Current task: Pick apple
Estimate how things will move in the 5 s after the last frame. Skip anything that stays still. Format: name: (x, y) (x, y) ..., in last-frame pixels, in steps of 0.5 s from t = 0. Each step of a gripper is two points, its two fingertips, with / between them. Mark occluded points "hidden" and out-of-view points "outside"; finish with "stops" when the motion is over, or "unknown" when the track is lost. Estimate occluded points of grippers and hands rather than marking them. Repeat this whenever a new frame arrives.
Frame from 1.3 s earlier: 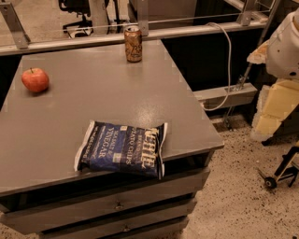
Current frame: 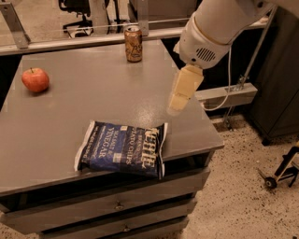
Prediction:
red apple: (35, 80) (35, 80) (35, 80) (35, 80) (35, 80) (35, 80) (35, 80) (35, 80) (35, 80) (36, 78) (38, 73)
robot gripper: (173, 112)/(177, 50) (163, 108)/(169, 49) (134, 95)/(146, 43) (105, 79)/(123, 36) (88, 71)/(109, 32) (65, 73)/(90, 38) (45, 78)/(70, 47) (32, 87)/(57, 55) (26, 92)/(49, 63) (25, 92)/(45, 66) (28, 85)/(45, 62)

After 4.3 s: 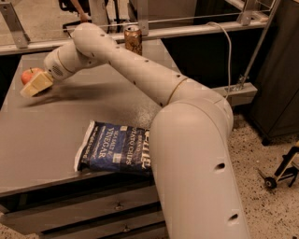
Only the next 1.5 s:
red apple: (35, 80) (38, 75) (40, 69) (41, 65)
robot gripper: (24, 94)/(45, 67) (27, 87)/(45, 63) (30, 81)/(45, 59) (33, 76)/(45, 56)

